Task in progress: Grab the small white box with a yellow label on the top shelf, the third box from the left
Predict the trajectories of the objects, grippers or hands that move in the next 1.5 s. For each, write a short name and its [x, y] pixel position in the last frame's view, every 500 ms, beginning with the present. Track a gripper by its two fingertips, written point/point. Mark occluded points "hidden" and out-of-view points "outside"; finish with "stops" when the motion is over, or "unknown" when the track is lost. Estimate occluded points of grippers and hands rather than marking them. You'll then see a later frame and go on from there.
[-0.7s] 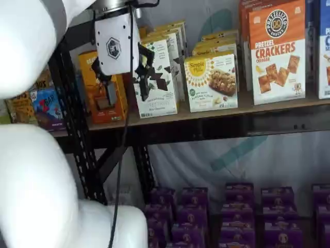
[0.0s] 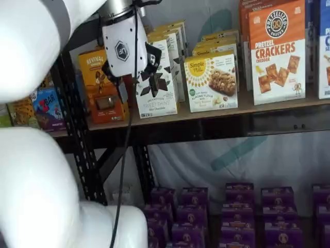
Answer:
gripper: [124, 100]/[153, 95] [144, 95]/[171, 89] [159, 86]/[187, 79] [169, 76]/[197, 68]

